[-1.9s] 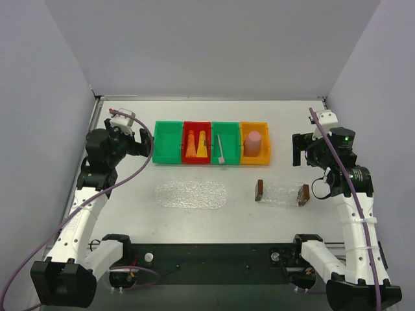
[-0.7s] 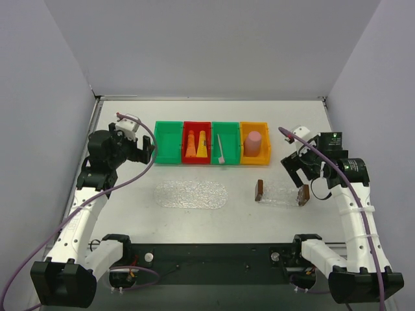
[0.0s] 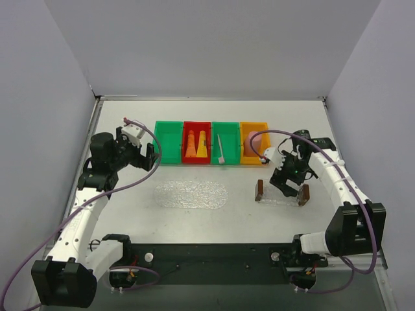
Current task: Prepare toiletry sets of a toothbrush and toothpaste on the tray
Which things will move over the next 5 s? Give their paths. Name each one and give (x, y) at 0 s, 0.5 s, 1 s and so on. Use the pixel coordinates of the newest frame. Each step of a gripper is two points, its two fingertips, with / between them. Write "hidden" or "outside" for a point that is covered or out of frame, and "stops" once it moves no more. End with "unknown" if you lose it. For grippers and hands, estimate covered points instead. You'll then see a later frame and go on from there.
clear holder with brown wooden ends: (282, 193) (282, 191) (282, 190) (280, 189) (266, 184) (240, 175) (213, 180) (201, 188) stops
robot's left gripper: (140, 144)/(159, 154) (138, 144)/(158, 155) (138, 144)/(157, 155) (138, 144)/(157, 155) (136, 145)/(156, 155) (124, 147)/(144, 153) (116, 148)/(137, 153) (106, 147)/(127, 150) stops
robot's right gripper: (285, 195)/(291, 178) (280, 198)/(285, 180) (280, 196)/(284, 178) (278, 198)/(282, 183) (267, 196)/(270, 180) (239, 185)/(241, 168) (213, 190)/(215, 174) (201, 198)/(203, 182) stops

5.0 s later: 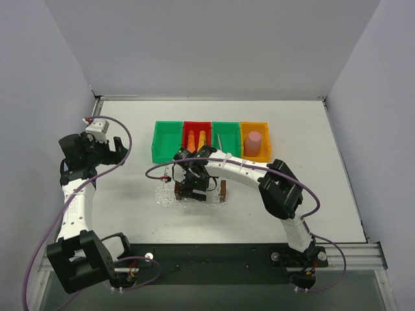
robot's left gripper: (107, 147)/(128, 150) (107, 147)/(128, 150) (107, 147)/(128, 150) (107, 147)/(128, 150) (107, 147)/(128, 150) (107, 146)/(128, 149) (108, 146)/(129, 150) (108, 145)/(129, 149) (108, 145)/(129, 149) (108, 145)/(129, 149) (115, 142)/(134, 147)
robot's right gripper: (200, 200)/(203, 184) (200, 200)/(203, 184) (202, 201)/(204, 183) (202, 201)/(205, 180) (200, 195)/(205, 173) (226, 158)/(239, 141) (246, 143)/(264, 131) (248, 143)/(265, 133) (247, 146)/(261, 138) (249, 145)/(258, 139) (252, 134)/(263, 128)

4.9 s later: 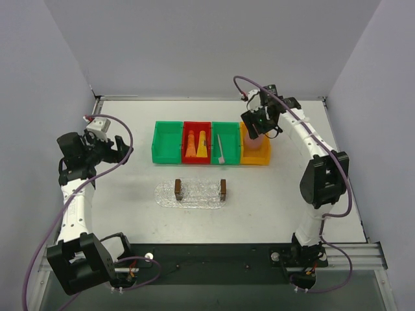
pink cup: (254, 137) (234, 131) (215, 125) (208, 122) (206, 126) (203, 129) (199, 131) (175, 135) (151, 160) (151, 174) (155, 182)
robot's left gripper: (114, 143)/(133, 148) (142, 130)/(158, 141) (165, 123)/(178, 139) (175, 121)/(187, 138) (181, 120)/(192, 135) (191, 126)/(194, 131) (193, 131)/(193, 131) (158, 124)/(158, 124) (138, 159)/(138, 160) (144, 166)/(145, 166) (150, 175)/(150, 176)
robot's right gripper: (252, 136)/(262, 131) (245, 121)/(255, 116) (224, 122)/(228, 122) (215, 120)/(216, 121) (213, 126)/(214, 128) (212, 128)/(212, 129) (213, 130)/(214, 131) (227, 126)/(231, 125) (230, 136)/(237, 133) (231, 139)/(239, 136) (235, 146)/(245, 141)

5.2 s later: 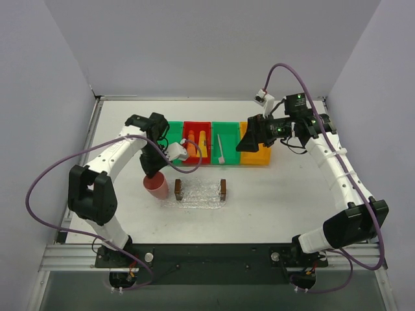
robot's left gripper: (151, 178)/(151, 178) (153, 178)/(153, 178) (155, 176)/(155, 176) (155, 177)/(156, 178) (155, 176)/(157, 180) (154, 170)/(159, 183) (155, 148)/(162, 166) (152, 136)/(165, 150) (128, 133)/(146, 141) (128, 138)/(146, 145) (128, 139)/(146, 146)
robot's right gripper: (237, 148)/(247, 143) (238, 150)/(248, 145) (238, 150)/(248, 145) (238, 150)/(248, 145) (238, 151)/(249, 146) (239, 152)/(249, 146) (236, 150)/(248, 143) (226, 145)/(237, 138) (199, 140)/(208, 134) (189, 141)/(199, 136) (188, 145)/(198, 141)

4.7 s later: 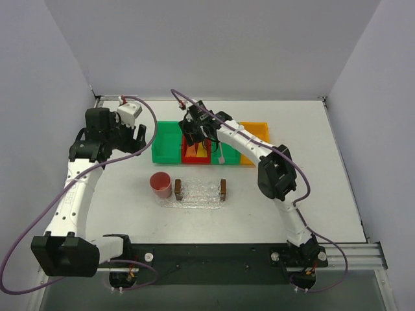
orange toothpaste tube: (191, 144) (191, 144) (191, 145) (191, 145) (191, 145) (191, 145) (192, 145) (194, 146) (196, 146) (199, 143) (201, 140)
robot's left gripper: (128, 137)/(146, 144) (128, 138)/(146, 146) (129, 140)/(146, 148) (130, 140)/(147, 148) (131, 141)/(148, 150) (131, 143)/(148, 152) (132, 143)/(149, 152) (132, 142)/(149, 151) (133, 143)/(149, 151) (133, 142)/(150, 151) (138, 139)/(153, 149)
robot's right gripper: (188, 142)/(198, 138) (186, 143)/(196, 139) (186, 147)/(196, 144) (186, 148)/(195, 145) (187, 149)/(194, 146) (187, 149)/(196, 146) (188, 149)/(194, 147) (191, 148)/(196, 146) (192, 148)/(196, 147) (193, 148)/(196, 147) (199, 140)/(201, 139)

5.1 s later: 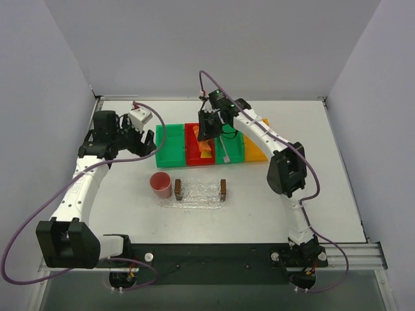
orange toothpaste tube: (201, 139) (199, 144) (200, 153) (200, 156) (200, 158) (199, 160) (197, 160) (198, 158) (200, 164) (199, 165) (197, 166)
robot's left gripper: (142, 136)/(157, 147) (172, 127)/(182, 147) (181, 131)/(186, 154) (188, 140)/(189, 163) (191, 145)/(191, 165) (194, 156)/(194, 158) (189, 159)/(189, 162) (195, 161)/(196, 164) (201, 168)/(201, 172) stops
robot's right gripper: (199, 140)/(201, 140) (197, 146)/(198, 146) (198, 153)/(199, 153) (198, 155)/(198, 155) (196, 157)/(197, 158) (197, 159)/(197, 159) (214, 134)/(219, 133) (216, 158)/(222, 146) (213, 163)/(218, 148) (209, 165)/(213, 152) (206, 165)/(207, 159)

